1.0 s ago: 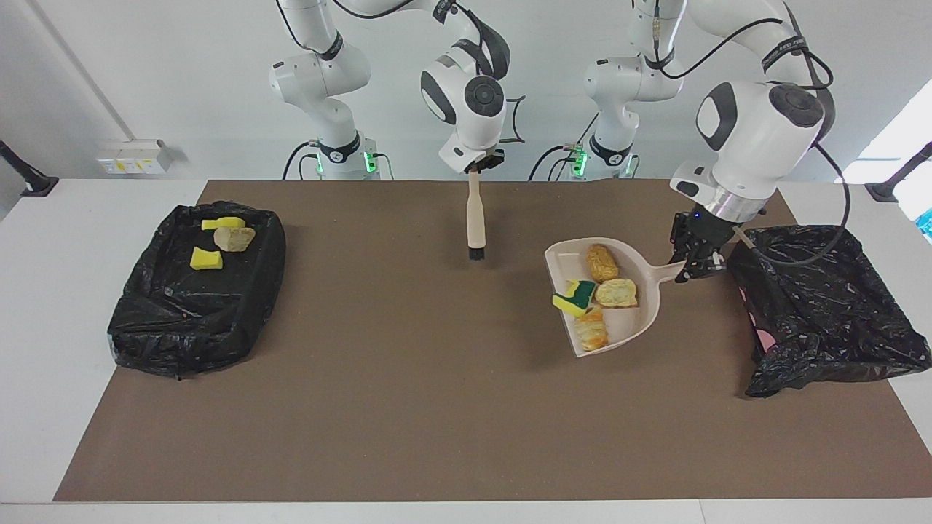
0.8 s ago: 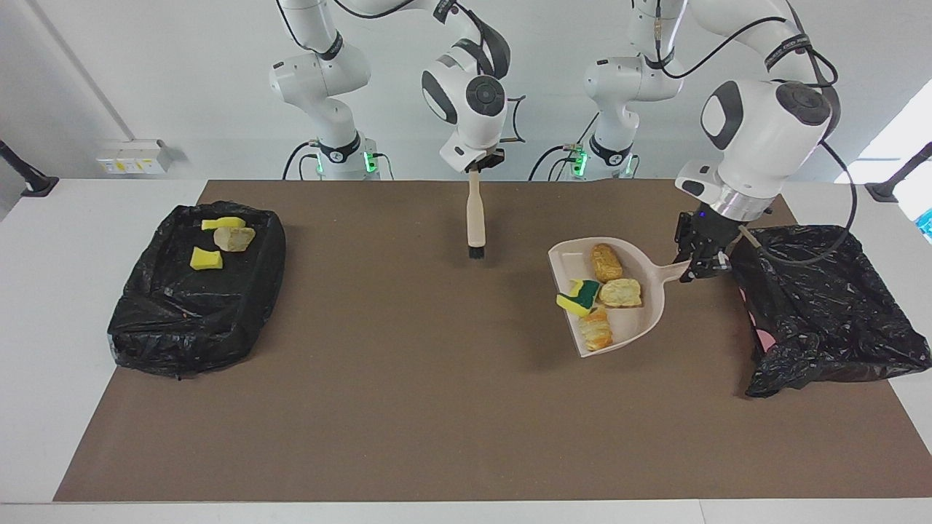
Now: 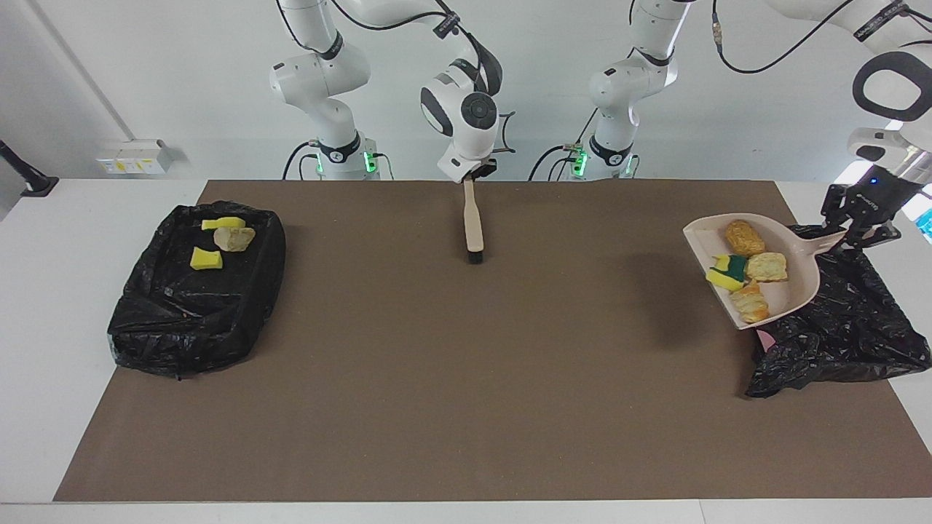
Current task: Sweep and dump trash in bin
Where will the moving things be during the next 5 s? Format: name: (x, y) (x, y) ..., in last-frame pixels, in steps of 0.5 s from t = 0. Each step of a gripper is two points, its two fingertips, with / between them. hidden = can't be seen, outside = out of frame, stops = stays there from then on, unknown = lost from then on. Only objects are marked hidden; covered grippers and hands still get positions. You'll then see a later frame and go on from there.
beige dustpan: (756, 266) (811, 259) (853, 262) (862, 279) (879, 274) (899, 264) (861, 286) (787, 315) (718, 319) (640, 316) (563, 326)
yellow and green sponge: (727, 272) (781, 266) (821, 271) (804, 292) (795, 298) (795, 298) (795, 298) hidden (795, 298) stops
brown bread roll: (744, 237) (797, 230) (834, 233) (779, 269) (775, 269) (775, 269) (775, 269) hidden (775, 269) stops
pale bread piece: (766, 266) (823, 257) (864, 258) (825, 275) (804, 277) (813, 282) (813, 282) hidden (813, 282) stops
golden croissant: (748, 301) (806, 295) (850, 298) (832, 321) (830, 317) (830, 320) (830, 320) hidden (830, 320) stops
robot's left gripper: (826, 240)/(837, 251) (898, 220)/(911, 231) outside outside outside outside (900, 228)/(920, 237) (815, 244)/(834, 250) (723, 249)/(742, 253) (644, 246)/(661, 249) (571, 249)/(586, 253)
robot's right gripper: (462, 180)/(472, 180) (465, 185)/(474, 184) (459, 189)/(488, 188) (431, 221)/(469, 223) (403, 234)/(445, 238) (306, 248)/(349, 257) (224, 208)/(272, 217) (198, 151)/(249, 158) stops

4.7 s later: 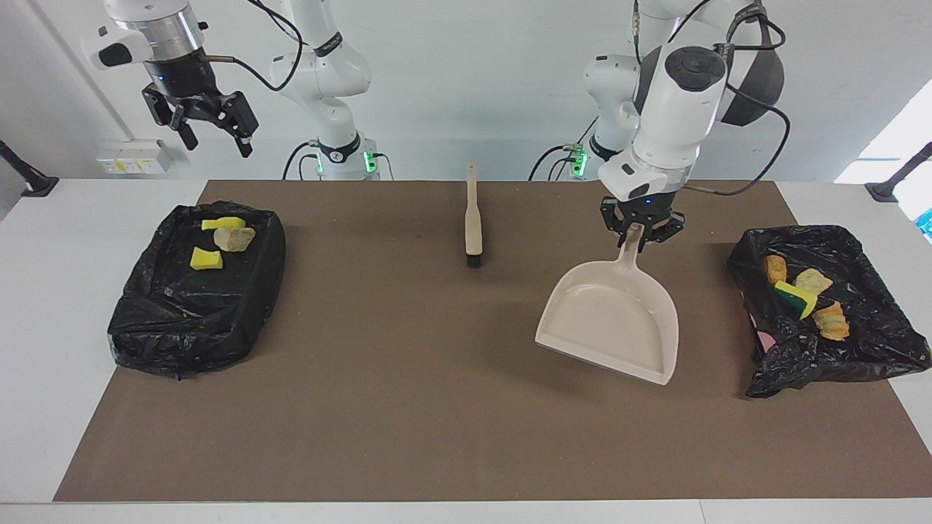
beige dustpan: (612, 314) (538, 332) (495, 343) stops
robot's left gripper: (619, 244)/(636, 248) (542, 260)/(557, 264) (495, 282)/(509, 285) (489, 287)/(516, 288) (541, 298)/(585, 295) (613, 291)/(660, 293) (669, 261)/(718, 267) (691, 234)/(740, 238) (698, 203)/(748, 206) (696, 194)/(745, 197) (696, 193)/(746, 198)

